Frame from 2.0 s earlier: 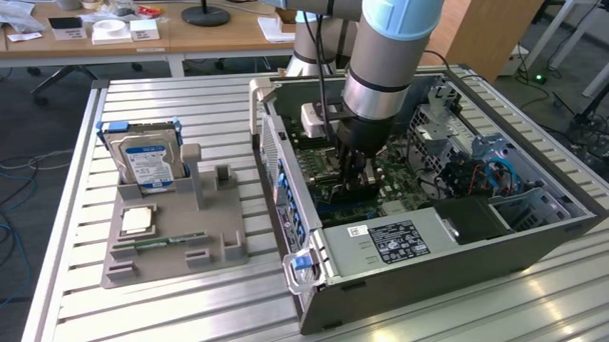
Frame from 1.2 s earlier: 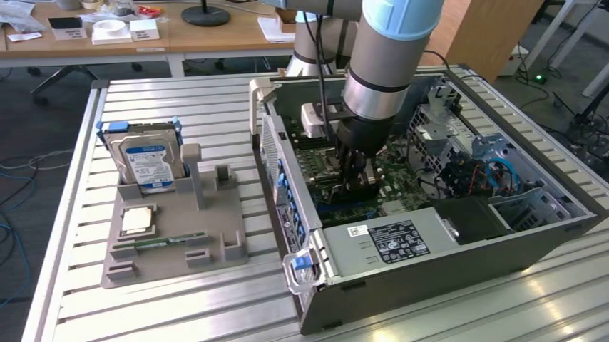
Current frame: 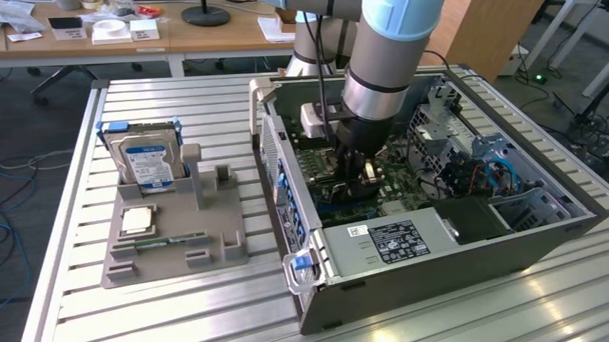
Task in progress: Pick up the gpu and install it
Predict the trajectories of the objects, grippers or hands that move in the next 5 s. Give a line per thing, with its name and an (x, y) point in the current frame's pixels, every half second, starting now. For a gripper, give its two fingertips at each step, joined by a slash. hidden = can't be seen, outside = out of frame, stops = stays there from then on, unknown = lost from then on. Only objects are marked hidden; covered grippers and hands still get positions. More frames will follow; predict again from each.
gripper: (340, 180)/(348, 198) (341, 176)/(349, 195) (343, 169)/(351, 188) (344, 165)/(352, 184) (344, 165)/(352, 183) (344, 165)/(352, 183) (344, 165)/(352, 183) (344, 167)/(352, 186) stops

